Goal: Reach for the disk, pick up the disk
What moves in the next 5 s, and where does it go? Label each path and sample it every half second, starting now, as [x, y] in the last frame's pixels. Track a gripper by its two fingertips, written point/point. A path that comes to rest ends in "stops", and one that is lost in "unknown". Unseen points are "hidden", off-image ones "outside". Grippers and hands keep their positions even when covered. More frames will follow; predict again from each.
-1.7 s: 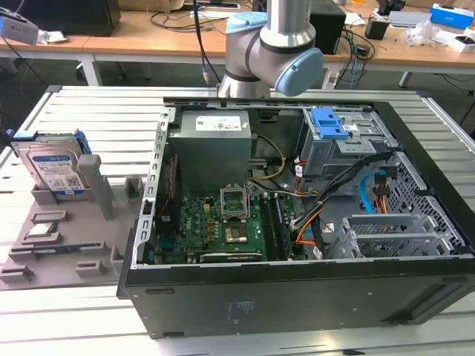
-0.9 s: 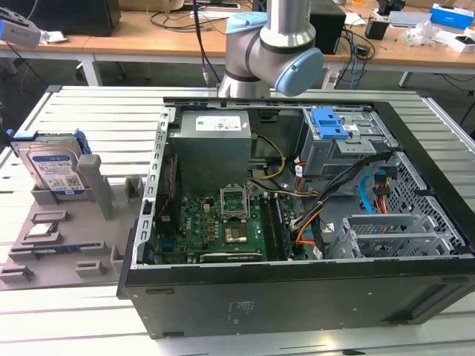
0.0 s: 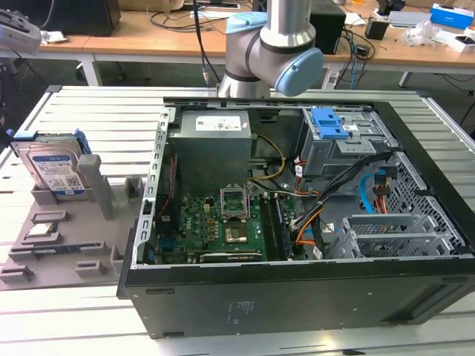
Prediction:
black two-finger gripper: [6, 144]/[7, 140] [6, 144]/[8, 140] [6, 144]/[8, 140] [5, 144]/[9, 139] [3, 146]/[11, 135] [0, 147]/[14, 130] [2, 146]/[18, 127] [4, 144]/[22, 124] [6, 141]/[25, 122] [8, 140]/[28, 120] [10, 141]/[30, 121]

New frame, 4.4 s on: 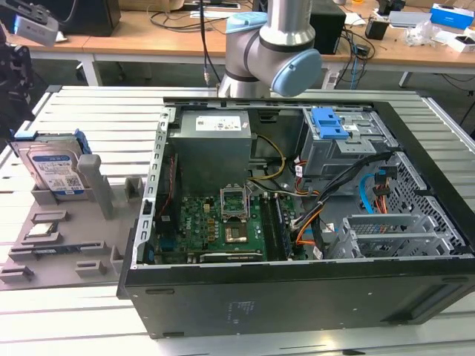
black two-finger gripper: [7, 139]/[28, 119] [10, 141]/[29, 121] [12, 142]/[31, 122] [14, 143]/[32, 123] [17, 144]/[33, 124] [20, 148]/[35, 128] [23, 152]/[38, 131] [26, 156]/[40, 135] [30, 159]/[42, 139] [32, 162]/[44, 142] [34, 165]/[45, 144]

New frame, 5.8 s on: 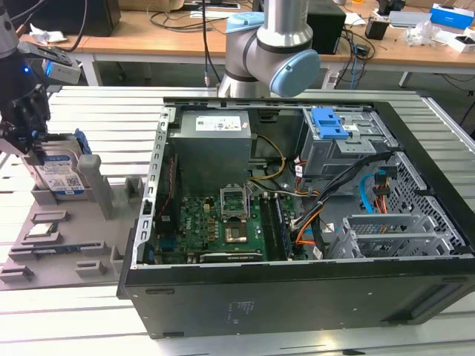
hard disk in blue caddy: [53, 165] [53, 165] [53, 165] [53, 165] [52, 164] [52, 162] [50, 157] [48, 153] [46, 148] [43, 140] [37, 126]
black two-finger gripper: [36, 165]/[45, 148] [37, 164]/[44, 150] [38, 162]/[43, 151] [38, 162]/[43, 151] [37, 162]/[42, 150] [36, 160]/[42, 149] [33, 154]/[38, 143] [31, 150]/[37, 139] [28, 144]/[33, 133] [24, 135]/[29, 124] [16, 121]/[22, 110]

